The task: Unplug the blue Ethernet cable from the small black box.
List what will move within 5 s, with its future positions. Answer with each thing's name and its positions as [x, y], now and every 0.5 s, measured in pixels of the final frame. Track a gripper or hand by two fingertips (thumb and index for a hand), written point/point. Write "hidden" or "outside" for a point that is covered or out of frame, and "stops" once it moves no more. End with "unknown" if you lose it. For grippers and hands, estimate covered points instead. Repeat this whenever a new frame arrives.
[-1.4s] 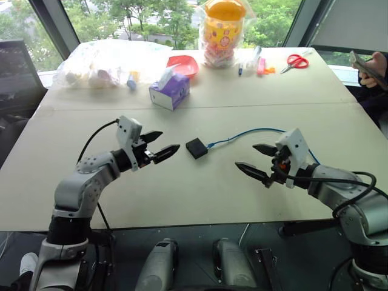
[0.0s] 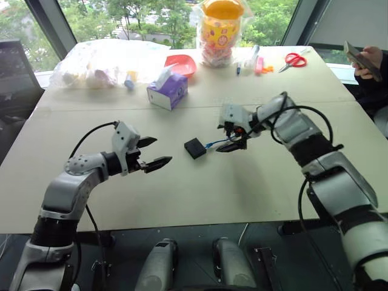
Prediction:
small black box: [196, 148] [193, 145] [202, 129] [194, 125] [191, 127] [189, 134] [190, 136] [190, 139] [190, 148] [185, 150] [188, 146]
blue Ethernet cable: [269, 131] [265, 133] [271, 137] [269, 138] [268, 140] [269, 143] [267, 143] [264, 144] [263, 148] [269, 147] [284, 137]
smartphone: [363, 61] [352, 56] [354, 59] [352, 57] [356, 57] [359, 58] [358, 58] [358, 59] [359, 59] stops
left gripper: [157, 139]/[172, 158] [157, 137]/[173, 154] [172, 120]/[187, 133] [189, 123]/[196, 131] [195, 126]/[197, 132] [194, 132]/[195, 139] [195, 134]/[197, 141] [194, 137]/[197, 144] [194, 146]/[195, 153] [190, 149]/[191, 156] [192, 144]/[193, 150]
right gripper: [218, 127]/[215, 150] [212, 139]/[211, 149] [221, 128]/[221, 131] [216, 124]/[216, 128] [215, 124]/[213, 135] [215, 132]/[211, 151] [207, 136]/[204, 149] [204, 140]/[201, 151] [202, 150]/[200, 156] [208, 153]/[206, 157] [226, 133]/[225, 136]
human hand: [360, 54]/[352, 62] [350, 49]/[342, 59] [352, 51]/[344, 62] [351, 49]/[343, 60] [354, 51]/[347, 61] [357, 50]/[349, 61] [357, 50]/[349, 62] [356, 50]/[348, 63] [357, 50]/[348, 64] stops

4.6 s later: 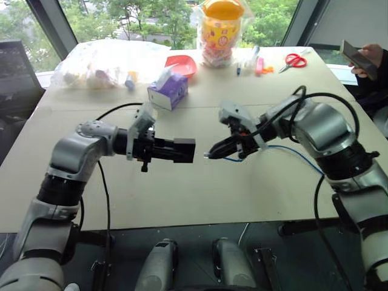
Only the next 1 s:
small black box: [184, 150] [188, 145] [194, 140]
blue Ethernet cable: [270, 147] [288, 135] [288, 135]
left gripper: [189, 149]/[190, 156] [193, 143]/[194, 149] [196, 137]/[199, 143]
right gripper: [209, 153]/[208, 157] [230, 128]/[229, 131] [239, 127]/[237, 130]

